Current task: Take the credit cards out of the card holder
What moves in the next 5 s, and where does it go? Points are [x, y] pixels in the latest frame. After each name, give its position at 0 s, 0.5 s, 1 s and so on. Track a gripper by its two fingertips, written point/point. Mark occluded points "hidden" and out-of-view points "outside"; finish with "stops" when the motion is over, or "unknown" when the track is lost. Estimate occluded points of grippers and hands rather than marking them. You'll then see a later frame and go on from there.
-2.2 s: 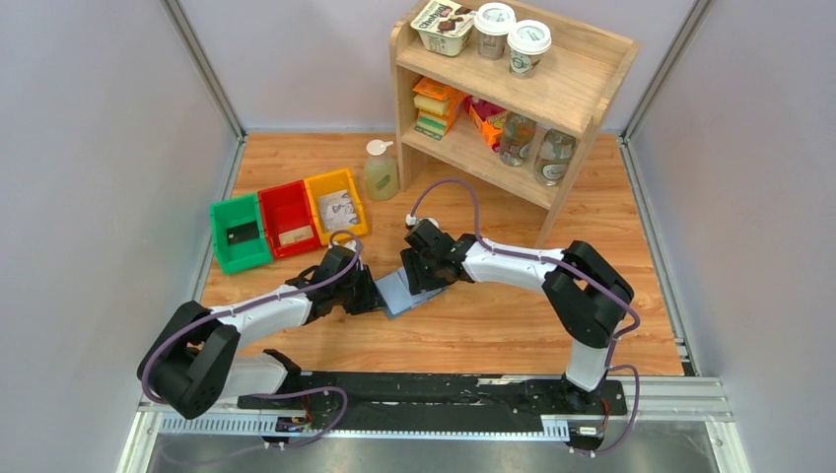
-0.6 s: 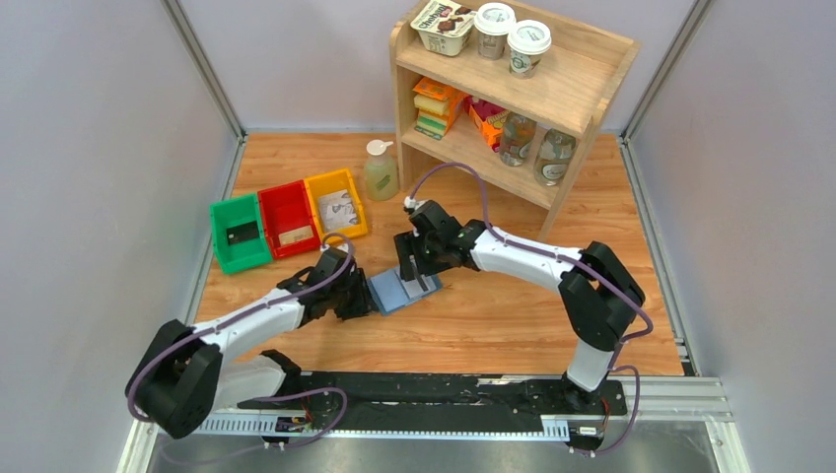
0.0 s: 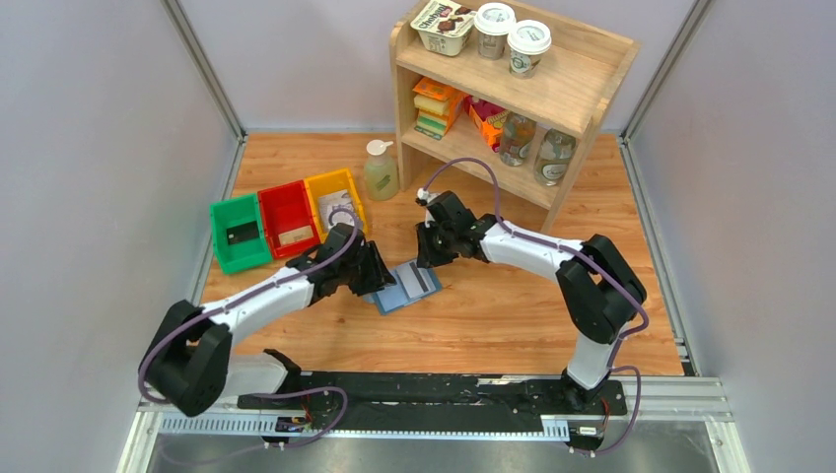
blue card holder: [404, 286] [404, 286] [403, 287] [402, 289] [402, 291] [401, 294] [399, 296] [397, 298] stops
grey card with black stripe: [414, 280] [414, 280] [412, 280] [411, 281] [410, 283] [406, 287] [402, 292] [400, 294] [397, 295] [394, 297] [385, 298]
robot's left gripper: [385, 285]/[395, 281] [398, 283]/[407, 277] [403, 283]/[406, 281] [402, 283]/[404, 281] [404, 282]/[405, 281] [398, 291]/[398, 291] [390, 299]/[390, 299] [387, 301]/[387, 301] [386, 302]/[386, 302] [382, 304]/[389, 297] [389, 300]/[390, 299]
robot's right gripper: [420, 264]/[425, 262] [422, 277]/[426, 276] [421, 277]/[425, 276] [419, 277]/[424, 276] [420, 277]/[424, 276] [418, 278]/[422, 278] [418, 278]/[422, 278] [413, 284]/[417, 283] [406, 287]/[408, 286] stops

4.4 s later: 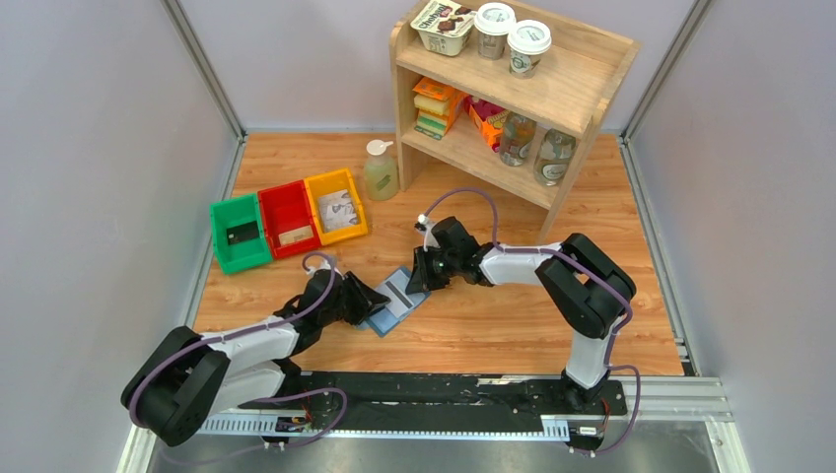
grey card with black stripe: [396, 297] [387, 298] [379, 299] [371, 301] hidden [334, 205] [334, 205] hidden [338, 209] stops
robot's left gripper: [382, 304]/[388, 298] [388, 301]/[391, 297] [383, 300]/[383, 300] [363, 296]/[363, 296] [341, 234]/[341, 234] [342, 210]/[342, 210] [340, 210]/[341, 212] [334, 196]/[344, 208] [340, 240]/[357, 242] [349, 321]/[364, 318] [367, 318]/[371, 317]
robot's right gripper: [407, 291]/[409, 290] [407, 291]/[409, 290] [408, 290]/[410, 289] [408, 289]/[410, 289] [409, 275]/[428, 271] [429, 259]/[456, 252] [449, 258]/[477, 253] [447, 260]/[476, 255] [433, 262]/[460, 257] [413, 280]/[429, 275] [410, 291]/[425, 286]

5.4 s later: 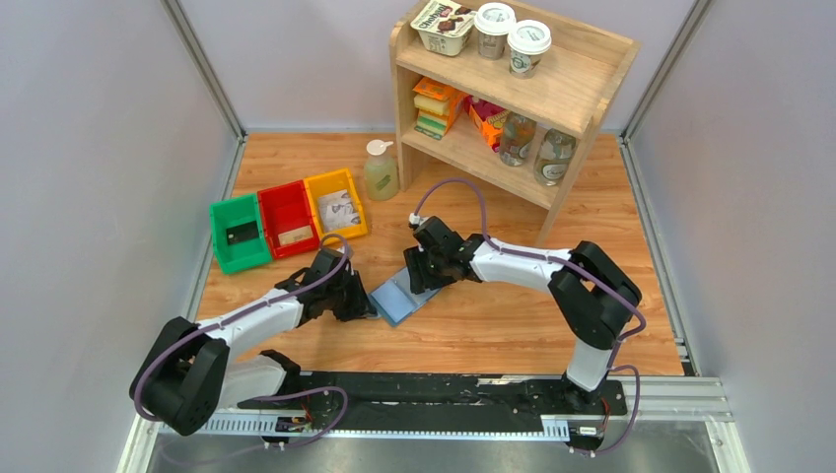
robot's left gripper: [372, 313]/[375, 312] [373, 313]/[375, 312] [375, 312]/[377, 311] [378, 310]/[380, 309] [380, 309]/[382, 308] [380, 309]/[382, 308] [380, 309]/[382, 308] [381, 308]/[382, 308] [380, 308]/[382, 308] [365, 309]/[373, 306] [376, 287]/[388, 282]
robot's right gripper: [414, 288]/[432, 282] [417, 287]/[432, 282] [416, 290]/[432, 285] [401, 308]/[411, 302] [395, 305]/[416, 292] [414, 281]/[439, 271] [418, 289]/[439, 281] [411, 296]/[434, 286] [404, 296]/[435, 281] [410, 278]/[440, 265] [426, 275]/[437, 272]

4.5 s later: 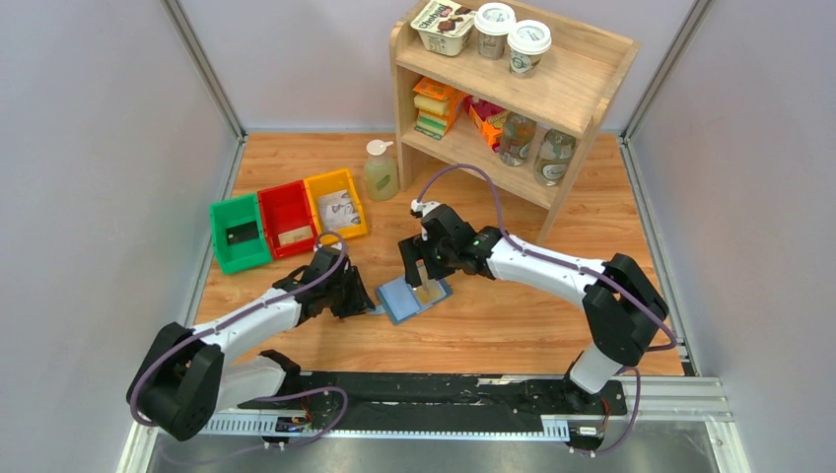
gold card: [426, 287] [424, 288] [422, 289] [419, 290] [417, 291] [416, 291] [416, 291] [416, 290] [416, 288] [412, 289] [402, 294]
robot's left gripper: [366, 309]/[374, 306] [376, 287]/[387, 282] [406, 289]/[412, 286] [404, 296]/[410, 292] [405, 296]/[409, 293] [405, 291]/[408, 288] [404, 295]/[407, 292] [406, 287]/[408, 285] [408, 284]/[408, 283] [403, 290]/[403, 290] [388, 300]/[388, 300]
robot's right gripper: [409, 278]/[440, 265] [426, 275]/[437, 272] [428, 287]/[437, 284] [422, 289]/[431, 287] [422, 290]/[430, 288] [421, 290]/[430, 289] [420, 290]/[428, 289] [419, 290]/[428, 289] stops

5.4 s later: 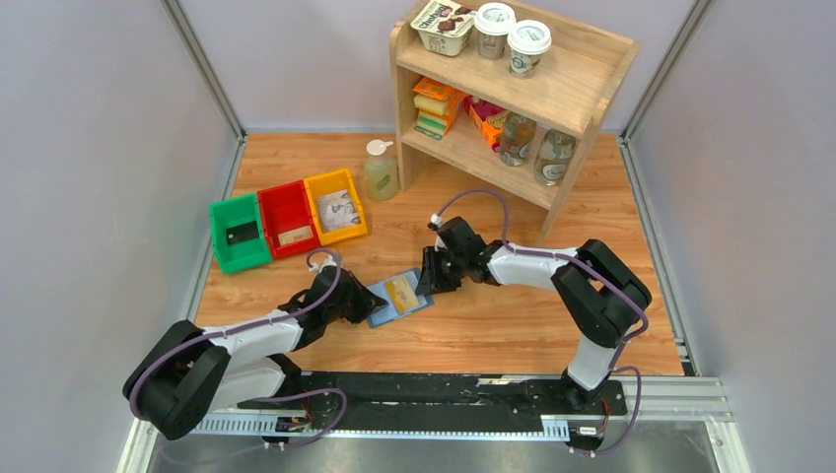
gold card: [401, 294] [402, 295] [402, 296] [402, 297] [401, 296] [388, 290] [350, 264] [306, 241] [281, 230] hidden hidden
robot's left gripper: [385, 301]/[385, 301] [380, 299]/[388, 291] [385, 302]/[395, 292] [391, 298]/[400, 289] [395, 295]/[395, 295] [383, 292]/[383, 292] [343, 266]/[343, 266] [295, 242]/[295, 242] [276, 221]/[276, 221] [281, 205]/[281, 205] [282, 219]/[282, 218]
robot's right gripper: [417, 291]/[424, 291] [411, 280]/[414, 280] [412, 290]/[415, 290] [413, 289]/[415, 289] [414, 289]/[416, 289] [415, 288]/[417, 288] [419, 284]/[426, 285] [424, 259]/[451, 255] [454, 270]/[487, 266] [468, 260]/[502, 257] [473, 258]/[506, 257]

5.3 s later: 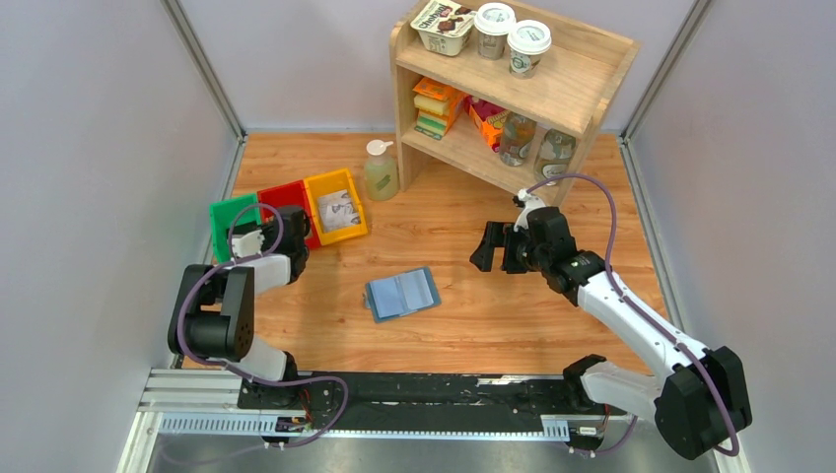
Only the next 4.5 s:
robot's left gripper: [286, 223]/[284, 215] [295, 219]/[293, 208] [363, 253]/[375, 241] [376, 287]/[388, 283] [382, 305]/[387, 303] [389, 305]/[392, 304] [384, 307]/[387, 306] [369, 309]/[372, 308] [363, 307]/[366, 306] [373, 303]/[379, 301]
robot's right gripper: [473, 258]/[505, 258] [470, 260]/[502, 259] [453, 273]/[479, 273] [423, 284]/[441, 282] [420, 296]/[435, 294] [413, 291]/[426, 289] [394, 292]/[408, 289] [381, 302]/[401, 296] [379, 304]/[397, 298] [402, 289]/[422, 284]

